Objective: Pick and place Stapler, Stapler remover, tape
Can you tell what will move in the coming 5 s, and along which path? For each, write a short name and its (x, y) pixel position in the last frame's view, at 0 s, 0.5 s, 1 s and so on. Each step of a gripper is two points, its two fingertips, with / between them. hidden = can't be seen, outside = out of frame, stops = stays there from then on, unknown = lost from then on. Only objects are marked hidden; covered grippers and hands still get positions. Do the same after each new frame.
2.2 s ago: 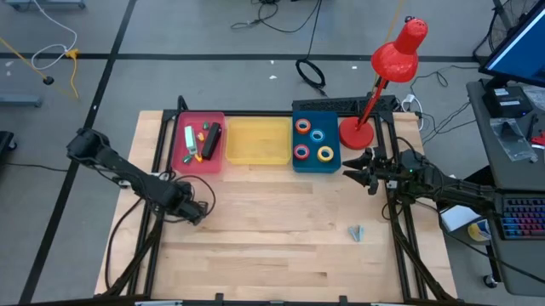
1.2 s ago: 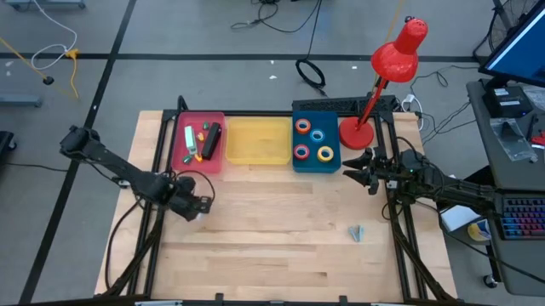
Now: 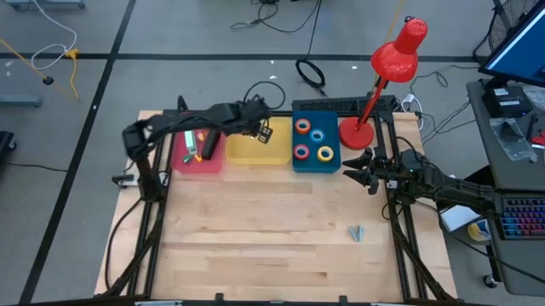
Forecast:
robot's left gripper: (252, 124)/(254, 125) (247, 134)/(249, 136) (245, 137)/(250, 140) (245, 130)/(254, 134) (247, 137)/(255, 145) (250, 163)/(256, 174) (237, 174)/(241, 182) (219, 171)/(222, 179) stops
robot's right gripper: (343, 171)/(342, 164) (343, 171)/(342, 164) (343, 171)/(342, 164) (343, 171)/(342, 164) (343, 170)/(342, 165) (346, 174)/(343, 165) (343, 177)/(341, 167) (342, 191)/(344, 182) (354, 216)/(361, 210) (352, 232)/(362, 228) (347, 234)/(356, 229)

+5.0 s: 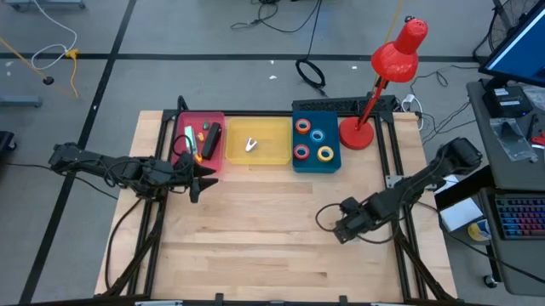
light blue staple remover: hidden hidden hidden hidden (295, 195) (280, 159) hidden hidden hidden hidden hidden
robot's left gripper: (216, 172)/(219, 180) (216, 172)/(219, 180) (216, 172)/(219, 180) (216, 173)/(219, 182) (216, 177)/(218, 187) (210, 175)/(210, 186) (204, 171)/(203, 182) (199, 168)/(199, 179) (198, 167)/(199, 177) (198, 167)/(199, 177) (202, 171)/(201, 181)
robot's right gripper: (347, 234)/(356, 229) (346, 235)/(355, 230) (347, 234)/(355, 230) (338, 231)/(340, 230) (291, 193)/(292, 192) (273, 150)/(275, 148) (262, 133)/(263, 132) (266, 137)/(267, 136) (269, 141)/(271, 140) (270, 143)/(274, 140) (268, 146)/(274, 142)

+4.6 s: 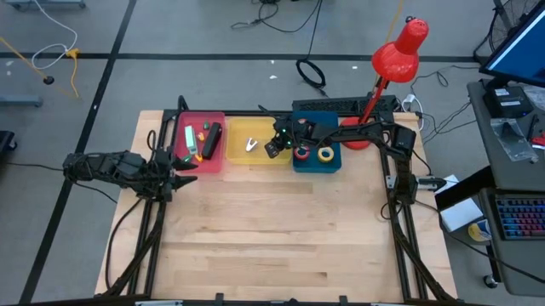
robot's left gripper: (198, 167)/(199, 178) (205, 174)/(204, 185) (213, 183)/(210, 194) (213, 183)/(210, 194) (213, 182)/(211, 193) stops
robot's right gripper: (270, 143)/(274, 140) (268, 146)/(274, 142) (266, 142)/(273, 137) (276, 148)/(281, 140) (313, 159)/(317, 150) (337, 159)/(340, 152) (346, 167)/(348, 159) (346, 171)/(348, 163) (347, 169)/(350, 161) (343, 167)/(346, 160) (343, 169)/(346, 160)

